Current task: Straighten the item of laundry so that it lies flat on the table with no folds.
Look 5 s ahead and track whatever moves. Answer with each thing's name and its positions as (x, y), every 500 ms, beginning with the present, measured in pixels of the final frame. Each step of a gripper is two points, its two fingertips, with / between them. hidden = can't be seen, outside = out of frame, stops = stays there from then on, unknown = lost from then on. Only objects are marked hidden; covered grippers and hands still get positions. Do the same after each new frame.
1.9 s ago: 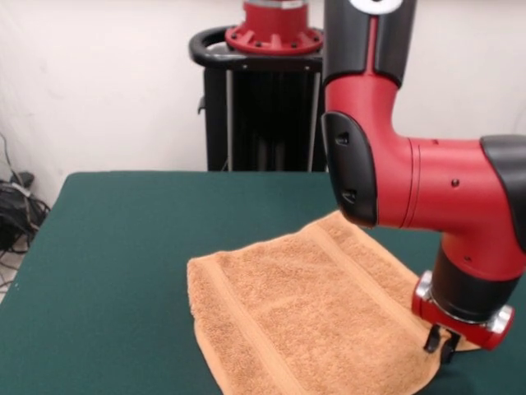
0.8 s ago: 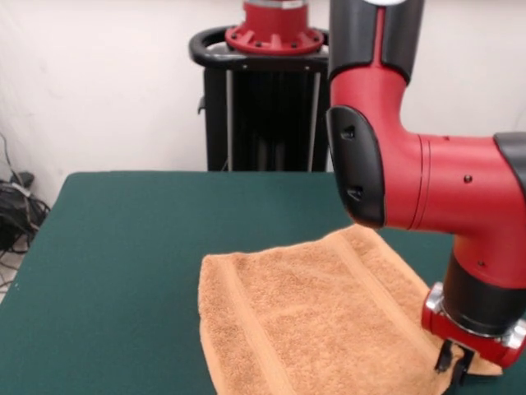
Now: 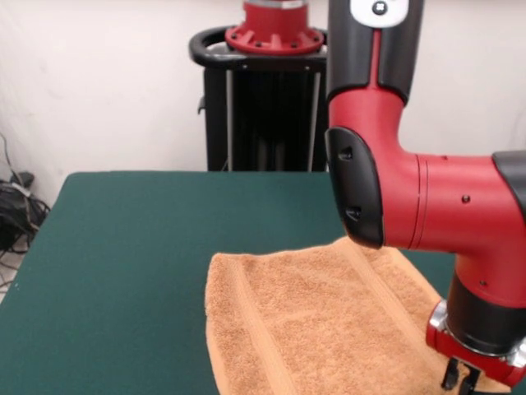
orange towel: (336, 333) (337, 335) (337, 335) (337, 335) (337, 335) (327, 337) (297, 329) (255, 321) (247, 320) (251, 323) (271, 331)
gripper: outside outside outside outside outside (440, 393)/(440, 393) (347, 389)/(347, 389) (227, 337)/(227, 337) (200, 322)/(200, 322) (204, 323)/(204, 323) (238, 343)/(238, 343)

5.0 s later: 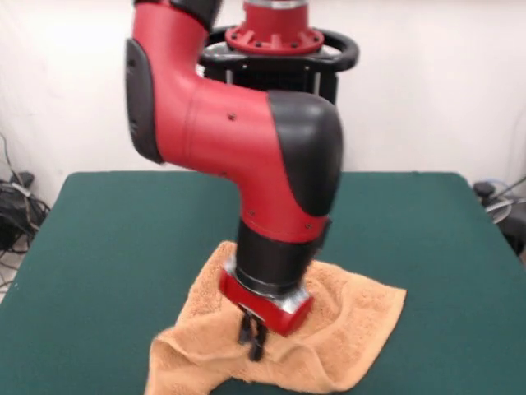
orange towel: (271, 331) (288, 344) (294, 354) (294, 355) (296, 356) stops
gripper: (253, 355)/(253, 355) outside outside outside outside outside outside outside outside outside/(404, 383) (475, 357)/(426, 336)

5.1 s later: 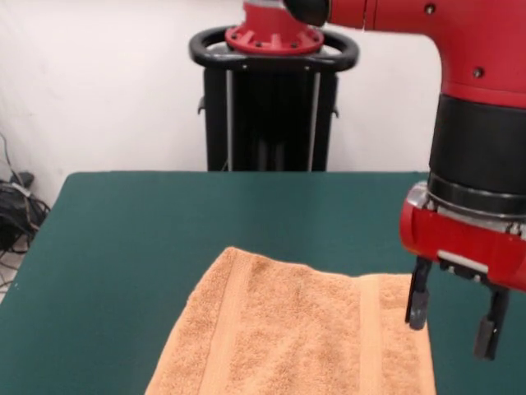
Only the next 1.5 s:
gripper: (478, 352)/(428, 331) (420, 319)/(380, 299) (309, 318)/(285, 301) (317, 380)/(289, 363)

